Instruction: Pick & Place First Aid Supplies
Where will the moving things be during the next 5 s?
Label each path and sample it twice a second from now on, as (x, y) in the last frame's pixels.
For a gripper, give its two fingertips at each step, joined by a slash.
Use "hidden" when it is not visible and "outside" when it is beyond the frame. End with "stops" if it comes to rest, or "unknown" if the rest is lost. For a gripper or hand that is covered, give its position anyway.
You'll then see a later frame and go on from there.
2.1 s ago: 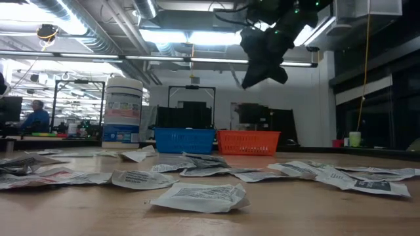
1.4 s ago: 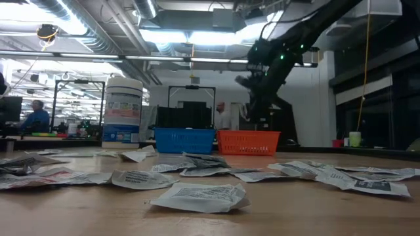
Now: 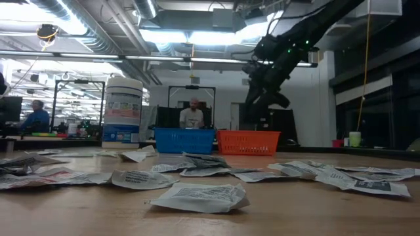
thin white wrapped bandage: (304, 164) (304, 164) (304, 164) (304, 164) (304, 164) (304, 164) (304, 163) (302, 161) (293, 150) (256, 108) (224, 83)
robot's right gripper: (243, 103)/(249, 109) (256, 93)/(259, 99) (264, 85)/(261, 92) (300, 118)/(289, 121) (307, 146)/(294, 147) (312, 167)/(298, 167) (303, 167)/(302, 167) (300, 161)/(300, 161) (293, 145)/(293, 145) (256, 99)/(256, 99) (233, 82)/(233, 82)

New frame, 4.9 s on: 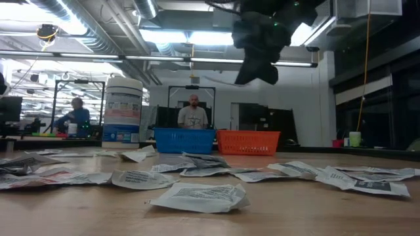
thin white wrapped bandage: (225, 82) (230, 92) (244, 107) (251, 126) hidden hidden hidden hidden hidden hidden hidden
robot's right gripper: (234, 79)/(234, 79) (237, 89)/(237, 89) (256, 111)/(256, 111) (255, 124)/(256, 125) (254, 123)/(259, 127) (239, 110)/(247, 119) (222, 89)/(227, 101) (223, 74)/(223, 90) (266, 84)/(257, 100) (299, 115)/(279, 126) (296, 150)/(275, 157)

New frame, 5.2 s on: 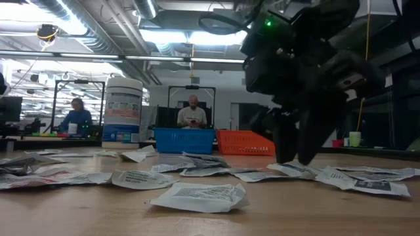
white printed sachet: (295, 170) (297, 170) (293, 165) (285, 156) (293, 164) (293, 164) (293, 164) (289, 159) (269, 130) (248, 106) (237, 104)
flat white printed packet: (311, 167) (304, 168) (297, 165) (293, 160) (300, 166) stops
robot's right gripper: (297, 157)/(276, 165) (292, 162)/(288, 164) (274, 145)/(274, 146) (279, 151)/(279, 151) (282, 154)/(277, 155) (284, 152)/(274, 156) (281, 155)/(278, 155) (278, 147)/(277, 147) (265, 107)/(265, 107) (247, 95)/(247, 95) (239, 95)/(239, 95)

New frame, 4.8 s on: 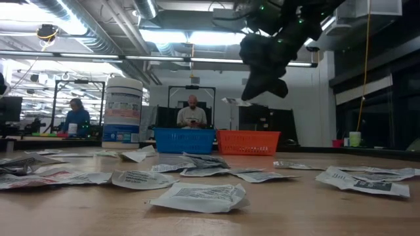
white printed sachet: (236, 102) (239, 106) (255, 119) (260, 130) hidden hidden hidden hidden hidden hidden hidden
long white wrapped bandage: (366, 170) (366, 170) (366, 170) (366, 170) (366, 170) (366, 170) (366, 170) (366, 170) (366, 170) (366, 170) (353, 170)
robot's right gripper: (240, 94)/(240, 94) (245, 101)/(245, 101) (260, 119)/(260, 119) (260, 128)/(260, 128) (258, 127)/(262, 129) (253, 114)/(261, 119) (246, 97)/(252, 104) (258, 84)/(257, 94) (272, 103)/(267, 111) (286, 129)/(274, 134) (371, 149)/(348, 152)

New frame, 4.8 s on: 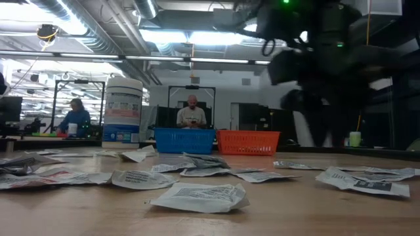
flat white printed packet: (300, 166) (283, 165) (266, 164) (249, 163) (193, 158) (177, 161) (177, 161) (177, 161) (177, 161) (159, 159) (141, 158)
long white wrapped bandage: (366, 170) (333, 169) (299, 167) (265, 166) (206, 162) (187, 161) (187, 161) (187, 161) (187, 161) (176, 162) (164, 162)
white packet with black label: (362, 182) (362, 182) (362, 182) (362, 182) (362, 182) (362, 182) (362, 182) (362, 182) (348, 185) (335, 187) (331, 187)
white printed packet: (382, 174) (383, 174) (384, 174) (385, 174) (385, 174) (385, 174) (385, 174) (388, 175) (300, 174) (200, 170) (168, 167)
white printed packet: (262, 176) (262, 176) (262, 176) (262, 176) (262, 176) (262, 176) (262, 176) (262, 176) (234, 176) (196, 173) (178, 169)
white printed packet: (207, 172) (207, 172) (207, 172) (207, 172) (207, 172) (207, 172) (207, 172) (207, 172) (196, 170) (161, 166) (134, 164)
dark printed packet: (206, 161) (206, 161) (206, 161) (206, 161) (201, 161) (192, 161) (192, 161) (192, 161) (192, 161) (185, 161) (177, 161)
white printed packet: (173, 167) (173, 167) (173, 167) (173, 167) (171, 168) (167, 169) (167, 169) (167, 169) (165, 169) (140, 167) (116, 165)
robot's right gripper: (337, 145)/(319, 148) (375, 162)/(365, 162) (350, 172)/(349, 172) (274, 174)/(274, 174) (178, 131)/(178, 132) (242, 98)/(242, 101) (394, 118)/(393, 119) (393, 169)/(393, 169) (324, 170)/(324, 170) (180, 143)/(180, 145) (244, 62)/(242, 73)

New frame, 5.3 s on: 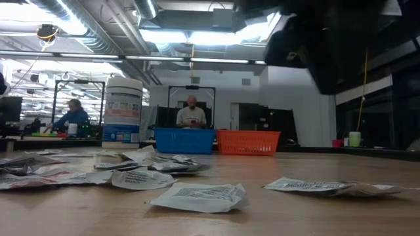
white packet with black label: (331, 187) (326, 183) (322, 178) (322, 177) (329, 173) (331, 175) (331, 175) (329, 175) (324, 173) (319, 172) (318, 170)
robot's right gripper: (340, 63)/(320, 81) (339, 133)/(317, 138) (345, 181)/(320, 178) (330, 187)/(316, 183) (351, 191)/(340, 188) (357, 121)/(340, 127) (389, 124)/(358, 130) (384, 144)/(353, 139) (372, 179)/(347, 165) (352, 180)/(338, 167) (348, 181)/(347, 180)

